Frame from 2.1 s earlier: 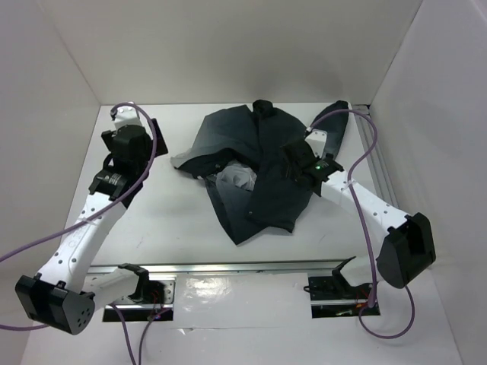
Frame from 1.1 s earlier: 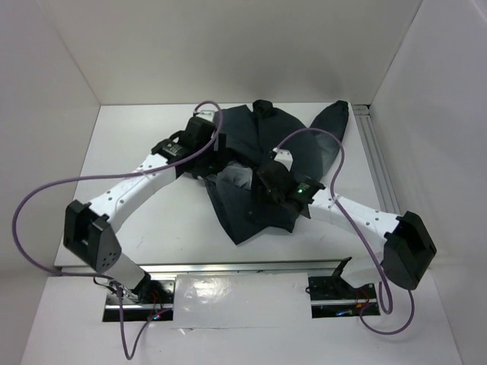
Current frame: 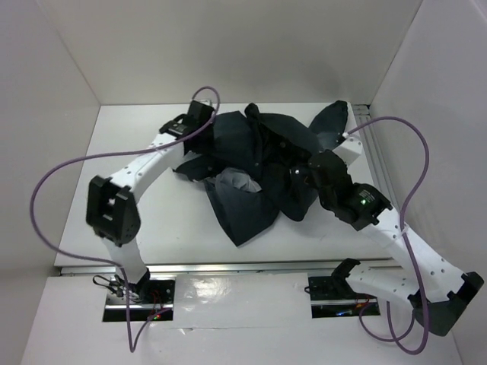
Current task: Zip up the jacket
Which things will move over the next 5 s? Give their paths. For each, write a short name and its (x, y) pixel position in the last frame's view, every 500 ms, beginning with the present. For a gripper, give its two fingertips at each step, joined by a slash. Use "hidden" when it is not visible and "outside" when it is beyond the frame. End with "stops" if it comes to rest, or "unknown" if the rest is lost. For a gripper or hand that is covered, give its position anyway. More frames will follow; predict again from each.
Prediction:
dark grey jacket: (256, 163) (246, 181) (244, 181) (242, 183) stops
robot's left gripper: (211, 149)/(211, 149) (183, 170)/(183, 170) (185, 180)/(185, 180) (185, 179)/(185, 179) (186, 179)/(186, 179) (175, 179)/(199, 175) (209, 149)/(227, 160) (235, 164)/(245, 176) (245, 173)/(245, 174) (226, 173)/(226, 173) (219, 160)/(219, 160)
robot's right gripper: (315, 168)/(315, 168) (299, 153)/(300, 153) (242, 169)/(260, 169) (224, 204)/(238, 201) (227, 200)/(230, 199) (233, 183)/(233, 183) (241, 171)/(241, 171) (243, 168)/(243, 168) (242, 168)/(242, 168) (275, 150)/(284, 147) (266, 189)/(285, 186)

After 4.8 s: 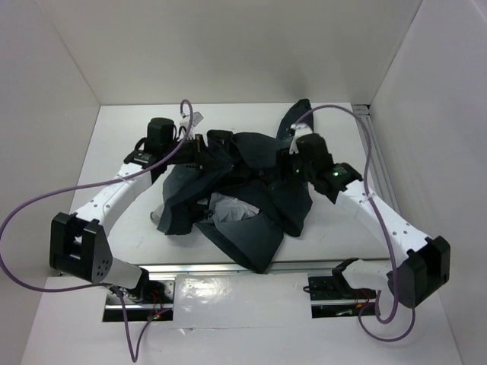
robot's right gripper: (274, 174)/(289, 172) (271, 196)/(284, 194) (277, 188)/(283, 187) (271, 187)/(284, 187) (271, 177)/(276, 177) (261, 180)/(261, 180) (254, 171)/(254, 171) (249, 168)/(249, 168) stops

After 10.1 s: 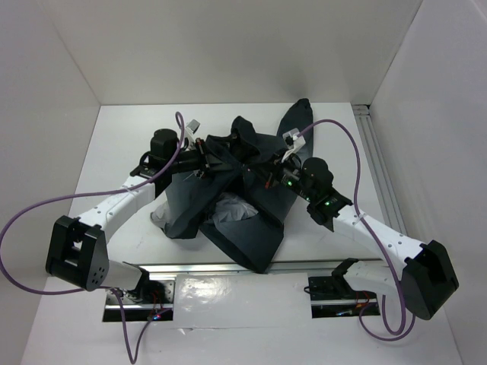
robot's left gripper: (232, 168)/(232, 168) (234, 168)/(234, 168) (234, 168)/(234, 168) (234, 170)/(234, 170) (228, 165)/(236, 160) (233, 168)/(244, 164) (238, 163)/(238, 163) (236, 171)/(237, 171) (231, 171)/(231, 171) (213, 143)/(226, 145) (232, 144)/(238, 152)
robot's right gripper: (250, 164)/(250, 164) (250, 162)/(250, 162) (253, 156)/(253, 156) (250, 158)/(250, 158) (245, 154)/(245, 154) (244, 159)/(244, 159) (245, 160)/(245, 160) (249, 157)/(249, 157) (249, 156)/(249, 156) (243, 153)/(243, 153) (243, 156)/(243, 156)

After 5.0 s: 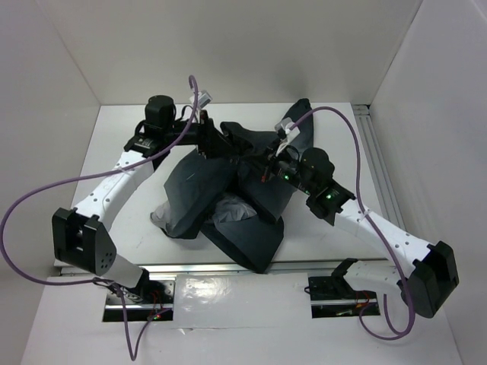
robot's left gripper: (232, 144)/(238, 152) (247, 154)/(248, 163) (246, 159)/(246, 163) (244, 162)/(244, 165) (243, 163)/(243, 165) (243, 164)/(243, 165) (241, 154)/(241, 155) (235, 145)/(236, 145) (234, 141)/(235, 141) stops
robot's right gripper: (243, 156)/(243, 156) (241, 155)/(241, 155) (242, 155)/(242, 155) (241, 157)/(241, 157) (241, 156)/(241, 156) (242, 153)/(248, 150) (255, 144)/(267, 141) (244, 159)/(251, 159) (232, 157)/(237, 158) (228, 155)/(234, 157) (228, 149)/(234, 151)

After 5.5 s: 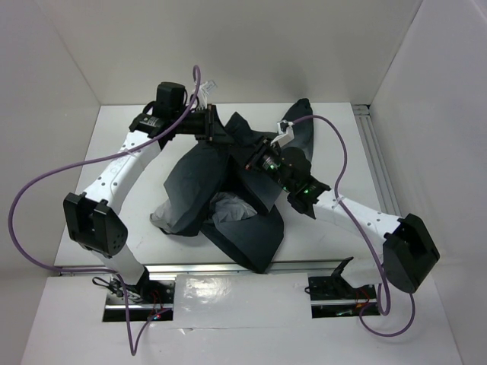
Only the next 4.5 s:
robot's left gripper: (233, 141)/(234, 141) (234, 141)/(235, 141) (230, 134)/(231, 134) (225, 126)/(227, 127) (225, 142)/(226, 143) (215, 139)/(217, 139) (209, 137)/(211, 137) (218, 150)/(219, 150) (212, 145)/(221, 146) (215, 154)/(226, 158)
robot's right gripper: (230, 148)/(233, 149) (232, 148)/(232, 148) (230, 143)/(230, 143) (224, 139)/(224, 139) (226, 155)/(226, 155) (212, 151)/(212, 151) (210, 150)/(210, 150) (219, 163)/(219, 163) (221, 171)/(221, 171) (222, 172)/(222, 172)

